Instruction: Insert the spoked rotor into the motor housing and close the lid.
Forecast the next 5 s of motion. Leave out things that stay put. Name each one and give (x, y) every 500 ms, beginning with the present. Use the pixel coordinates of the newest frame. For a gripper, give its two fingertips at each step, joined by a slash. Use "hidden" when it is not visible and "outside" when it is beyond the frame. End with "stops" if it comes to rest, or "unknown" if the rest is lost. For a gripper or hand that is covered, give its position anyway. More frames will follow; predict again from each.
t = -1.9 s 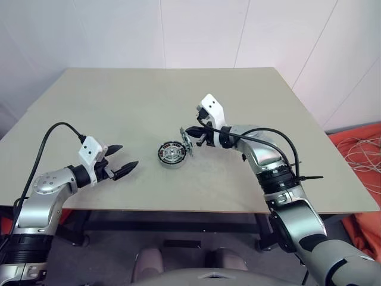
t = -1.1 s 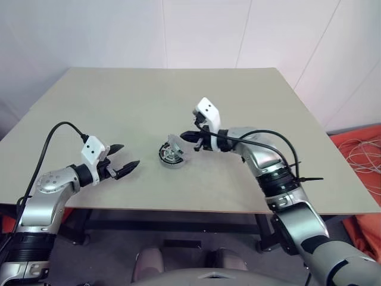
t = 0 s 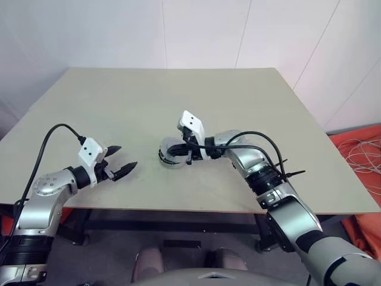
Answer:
left gripper: (122, 147)/(138, 161) (122, 147)/(138, 161) (121, 149)/(138, 164) (123, 154)/(139, 170) (121, 155)/(138, 170) (121, 154)/(137, 170) (122, 153)/(138, 168) (123, 153)/(139, 168) (124, 154)/(139, 169) (120, 149)/(136, 162) (114, 143)/(131, 154)
right gripper: (167, 150)/(167, 151) (161, 153)/(161, 155) (171, 128)/(168, 134) (176, 136)/(168, 156) (172, 141)/(166, 160) (171, 141)/(166, 157) stops

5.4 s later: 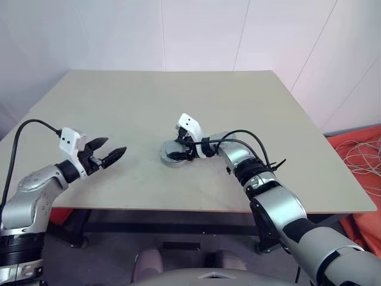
left gripper: (109, 138)/(127, 147) (115, 141)/(130, 148) (148, 142)/(151, 143) (162, 147)/(164, 148) (165, 147)/(168, 148) (166, 146)/(169, 148) (167, 146)/(169, 147) (167, 146)/(169, 147) (166, 146)/(168, 148) (165, 146)/(167, 147) (148, 132)/(147, 135)
right gripper: (174, 140)/(167, 155) (174, 140)/(167, 156) (174, 140)/(167, 156) (174, 141)/(167, 156) (176, 141)/(168, 157) (180, 142)/(173, 159) (194, 146)/(201, 153) (193, 148)/(202, 159) (181, 149)/(190, 160) (182, 152)/(187, 157) (184, 150)/(188, 155)

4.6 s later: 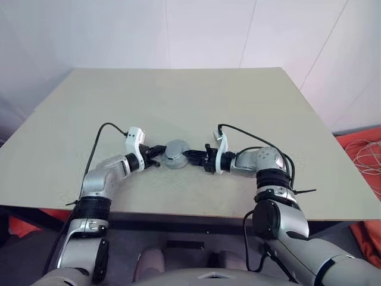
round motor housing with rotor: (176, 155) (177, 151) (173, 138) (171, 138) (169, 139) (169, 140) (147, 134) (111, 126) (103, 133) (97, 138) (97, 138)
gray motor lid: (176, 152) (177, 148) (173, 135) (171, 136) (168, 137) (168, 138) (147, 133) (111, 125) (103, 132) (97, 137) (97, 137)
left gripper: (165, 146)/(167, 147) (143, 128)/(142, 132) (160, 136)/(161, 150) (161, 134)/(161, 146) (163, 132)/(161, 143) (164, 132)/(161, 143) (142, 127)/(142, 137) (104, 119)/(107, 129) (93, 125)/(98, 134) (86, 127)/(95, 143) (98, 129)/(111, 143)
right gripper: (182, 153)/(186, 157) (185, 150)/(189, 154) (182, 137)/(186, 145) (180, 138)/(184, 146) (178, 140)/(182, 148) (176, 137)/(182, 150) (179, 139)/(188, 154) (187, 145)/(196, 152) (189, 139)/(194, 143) (192, 137)/(193, 140) (203, 140)/(199, 148)

